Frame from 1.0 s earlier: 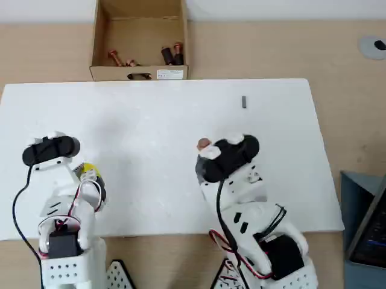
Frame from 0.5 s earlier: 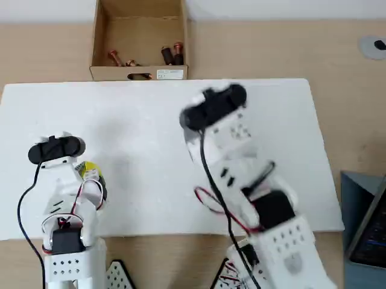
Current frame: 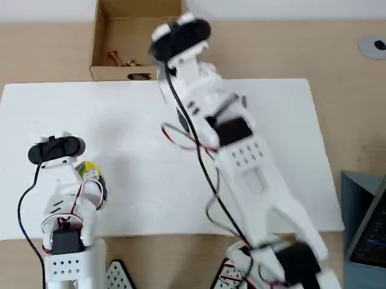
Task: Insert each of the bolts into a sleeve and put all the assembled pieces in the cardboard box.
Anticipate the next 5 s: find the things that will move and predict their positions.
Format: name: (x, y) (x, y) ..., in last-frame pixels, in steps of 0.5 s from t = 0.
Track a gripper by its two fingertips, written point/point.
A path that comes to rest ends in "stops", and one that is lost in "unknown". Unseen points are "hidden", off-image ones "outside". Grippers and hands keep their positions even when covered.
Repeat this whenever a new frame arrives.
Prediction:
right gripper: (177, 80)/(187, 75) (155, 48)/(165, 44) (151, 53)/(162, 49) (153, 54)/(165, 49) (154, 54)/(168, 48) (158, 49)/(173, 43) (173, 46)/(188, 40) (211, 59)/(226, 53) (258, 86)/(274, 82) (257, 123)/(273, 120) (254, 154)/(268, 150)

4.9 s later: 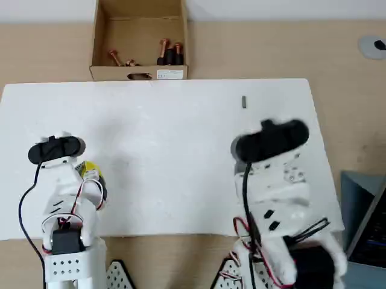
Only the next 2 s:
right gripper: (256, 154)/(271, 150) (243, 155)/(256, 152) (238, 160)/(247, 157) stops

